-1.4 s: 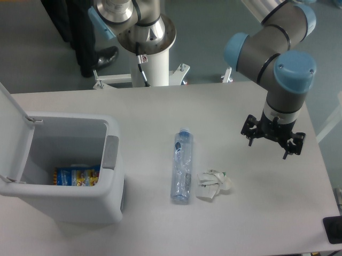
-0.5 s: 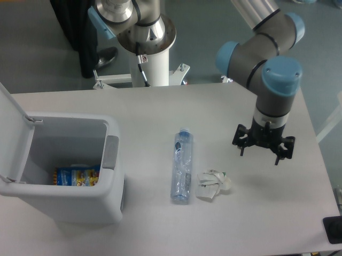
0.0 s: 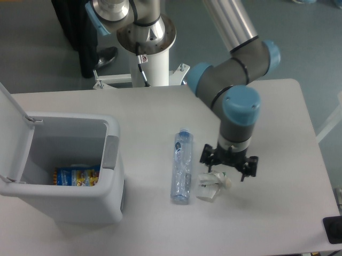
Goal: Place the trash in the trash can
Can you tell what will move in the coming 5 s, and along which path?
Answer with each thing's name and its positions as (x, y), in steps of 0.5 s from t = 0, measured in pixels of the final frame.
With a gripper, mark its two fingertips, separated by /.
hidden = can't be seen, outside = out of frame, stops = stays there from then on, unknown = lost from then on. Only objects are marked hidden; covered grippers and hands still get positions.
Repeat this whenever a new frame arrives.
clear plastic bottle: (182, 166) (182, 166) (182, 166) (182, 166) (183, 166) (192, 180) (171, 186) (134, 182) (97, 179) (62, 168) (71, 165)
gripper: (242, 178)/(212, 170) (210, 181)/(181, 174) (205, 188)/(176, 182) (197, 194)/(169, 189) (189, 188)/(175, 186) (202, 201)/(186, 198) (224, 229)/(204, 224) (193, 227)/(167, 216) (109, 195)/(83, 178) (64, 183)/(40, 165) (65, 185)/(27, 155)

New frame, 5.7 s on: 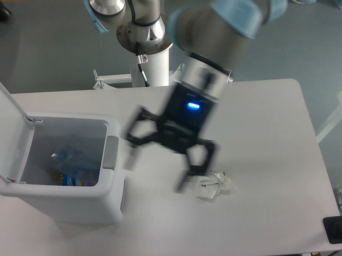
clear plastic bottle: (76, 164) (67, 175) (60, 183) stops
crumpled white wrapper: (213, 185) (213, 185) (213, 185) (213, 185) (212, 184) (209, 187) (194, 187) (133, 164) (79, 149) (79, 164) (88, 175)
gripper: (174, 186)/(129, 164) (262, 193)/(225, 189) (259, 175)/(228, 175) (245, 178)/(216, 177) (231, 182)/(215, 181) (226, 183)/(226, 183) (223, 191)/(223, 191) (169, 173)/(169, 173) (82, 143)/(82, 143) (101, 148)/(59, 135) (164, 150)/(122, 140)

